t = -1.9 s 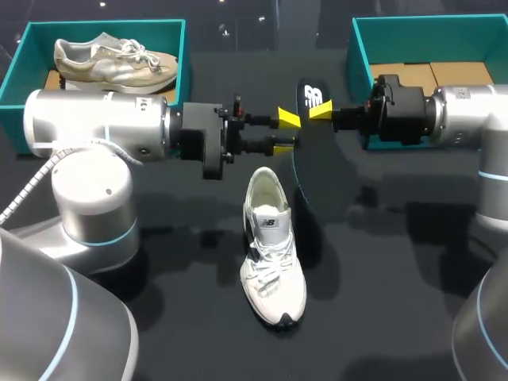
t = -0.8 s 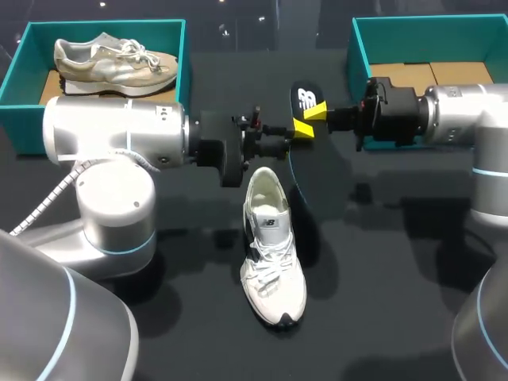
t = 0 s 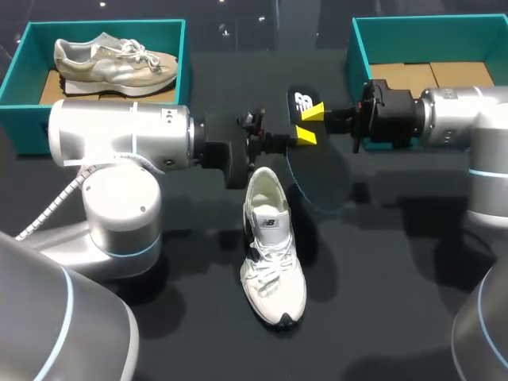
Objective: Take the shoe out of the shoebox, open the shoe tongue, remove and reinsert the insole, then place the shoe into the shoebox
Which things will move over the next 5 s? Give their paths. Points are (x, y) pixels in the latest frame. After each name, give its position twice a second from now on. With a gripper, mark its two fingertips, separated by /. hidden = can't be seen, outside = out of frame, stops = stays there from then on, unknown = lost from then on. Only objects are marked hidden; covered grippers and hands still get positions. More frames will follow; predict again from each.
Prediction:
black and blue insole: (316, 152) (292, 150) (274, 141) (268, 123) (265, 103) (259, 91) (257, 100) (265, 116) (274, 128) (276, 135) (276, 138)
robot's left gripper: (314, 142)/(313, 144) (290, 144)/(290, 146) (266, 142)/(266, 145) (263, 132)/(263, 135) (263, 122)/(264, 126) (257, 105)/(257, 107) (256, 111)/(256, 112) (266, 118)/(266, 117) (279, 125)/(280, 123) (278, 129)/(278, 127) (278, 130)/(278, 128)
robot's right gripper: (301, 118)/(301, 122) (321, 114)/(315, 143) (334, 116)/(328, 151) (334, 116)/(328, 151) (334, 116)/(328, 151) (334, 116)/(328, 151) (334, 116)/(328, 151) (334, 116)/(328, 151) (334, 116)/(328, 151) (334, 115)/(334, 148) (333, 98)/(348, 132)

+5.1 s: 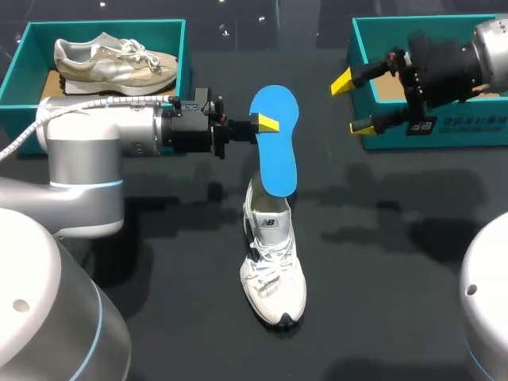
black and blue insole: (276, 138) (276, 138) (276, 138) (276, 138) (276, 138) (276, 138) (276, 138) (276, 138) (276, 138) (276, 138) (269, 120)
robot's left gripper: (278, 130)/(278, 128) (278, 130)/(278, 128) (278, 130)/(278, 128) (278, 130)/(278, 128) (278, 130)/(278, 128) (278, 130)/(278, 128) (278, 130)/(278, 128) (278, 130)/(278, 128) (278, 130)/(278, 128) (278, 130)/(278, 128) (273, 119)/(273, 117)
robot's right gripper: (330, 94)/(348, 127) (308, 78)/(344, 107) (281, 70)/(331, 90) (259, 75)/(314, 83) (247, 82)/(304, 82) (256, 79)/(312, 82) (289, 79)/(343, 92) (308, 87)/(354, 111) (314, 97)/(349, 129) (316, 105)/(336, 144) (317, 108)/(326, 149)

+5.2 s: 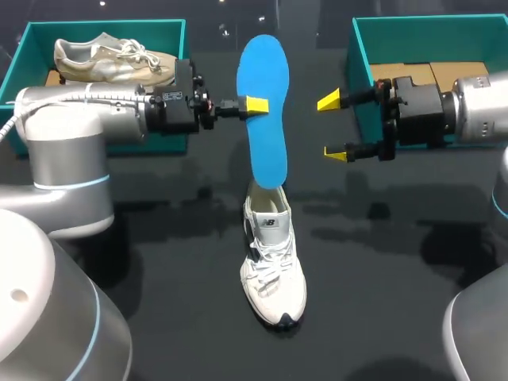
black and blue insole: (264, 109) (260, 83) (259, 72) (257, 75) (256, 87) (260, 95) (261, 103) (268, 108) (272, 110) (275, 112) (279, 114)
robot's left gripper: (268, 108)/(268, 107) (263, 92)/(264, 92) (265, 88)/(265, 90) (260, 93)/(260, 96) (256, 93)/(256, 96) (260, 98)/(260, 101) (259, 95)/(259, 98) (268, 103)/(268, 106) (275, 106)/(275, 108) (281, 108)/(280, 110) (281, 109)/(281, 111)
robot's right gripper: (317, 110)/(323, 149) (315, 108)/(319, 147) (317, 110)/(318, 147) (319, 110)/(319, 148) (319, 111)/(319, 148) (318, 110)/(318, 148) (315, 108)/(316, 144) (303, 106)/(306, 141) (291, 116)/(293, 140) (280, 118)/(282, 135) (275, 119)/(276, 132)

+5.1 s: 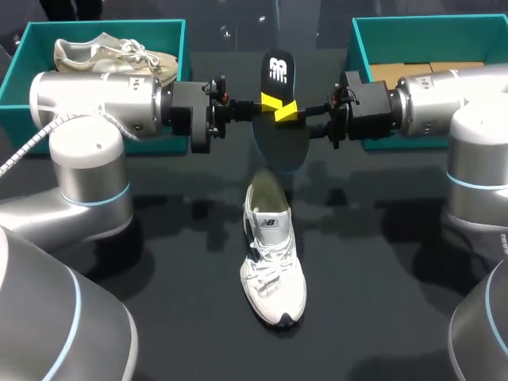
black and blue insole: (279, 114) (281, 115) (284, 116) (296, 114) (303, 107) (299, 102) (292, 111) (291, 112) (284, 117) (274, 123) (267, 128)
robot's left gripper: (281, 109)/(281, 111) (282, 110)/(281, 112) (274, 105)/(272, 118) (243, 101)/(232, 141) (231, 120)/(209, 163) (217, 141)/(199, 182) (210, 165)/(202, 204) (211, 165)/(203, 203) (214, 175)/(207, 213) (223, 187)/(217, 224) (231, 190)/(226, 225)
robot's right gripper: (274, 119)/(275, 132) (273, 124)/(273, 126) (277, 125)/(277, 126) (290, 124)/(290, 125) (297, 117)/(298, 118) (292, 118)/(293, 119) (286, 131)/(286, 131) (286, 130)/(286, 130) (274, 131)/(275, 132) (264, 139)/(265, 139) (261, 145)/(261, 145)

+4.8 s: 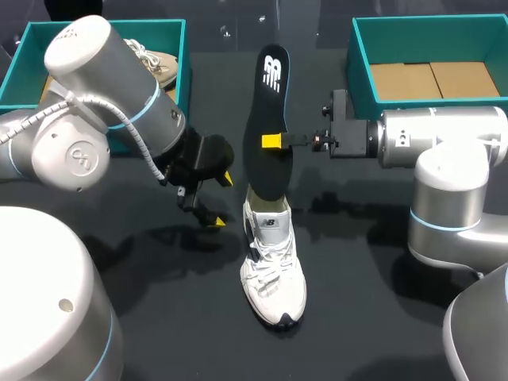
black and blue insole: (268, 126) (266, 130) (267, 131) (267, 133) (268, 135) (267, 139) (265, 143) (263, 149) (261, 154) (259, 158) (259, 166)
robot's left gripper: (227, 189)/(221, 225) (236, 189)/(229, 223) (240, 189)/(233, 223) stops
robot's right gripper: (262, 144)/(262, 144) (258, 147)/(258, 147) (258, 148)/(259, 148) (259, 147)/(259, 147) (259, 150)/(259, 150) (258, 153)/(258, 153) (257, 158)/(257, 158) (257, 164)/(257, 164) (255, 169)/(255, 169) (253, 174)/(253, 174) (253, 182)/(253, 182)

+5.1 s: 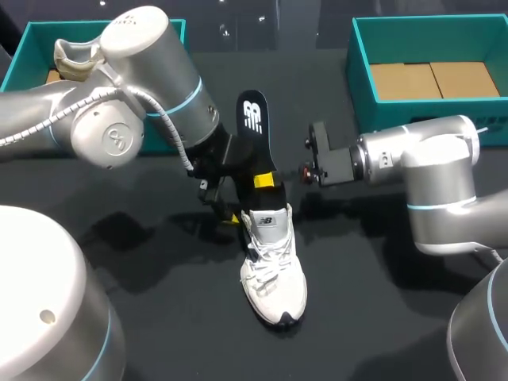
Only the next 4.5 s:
black and blue insole: (259, 167) (258, 177) (257, 187) (257, 193) (259, 195) (261, 193) (263, 190) (264, 195) (264, 209) (267, 212)
robot's right gripper: (254, 184)/(254, 184) (253, 193)/(253, 193) (253, 204)/(253, 203) (254, 212)/(254, 211) (256, 212)/(256, 212) (254, 204)/(256, 200) (253, 191)/(255, 187) (254, 192)/(255, 191) (255, 210)/(255, 209) (254, 215)/(255, 214)

